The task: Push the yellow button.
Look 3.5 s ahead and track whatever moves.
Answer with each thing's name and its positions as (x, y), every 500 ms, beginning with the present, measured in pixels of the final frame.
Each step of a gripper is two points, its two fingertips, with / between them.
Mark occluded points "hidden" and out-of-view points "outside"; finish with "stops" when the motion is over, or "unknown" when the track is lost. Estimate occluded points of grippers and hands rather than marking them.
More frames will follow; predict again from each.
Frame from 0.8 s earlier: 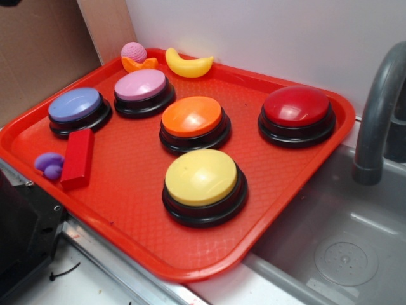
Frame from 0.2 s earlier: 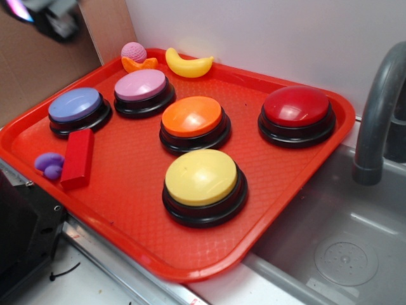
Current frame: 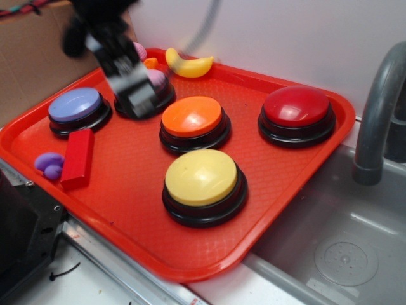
robot's right gripper: (118, 76)/(137, 106) (152, 103)/(166, 140) (190, 138)/(203, 180) (213, 158)/(223, 201) (209, 153)/(219, 196) (198, 127)/(212, 170) (180, 105)/(197, 147) (170, 97)/(189, 138)

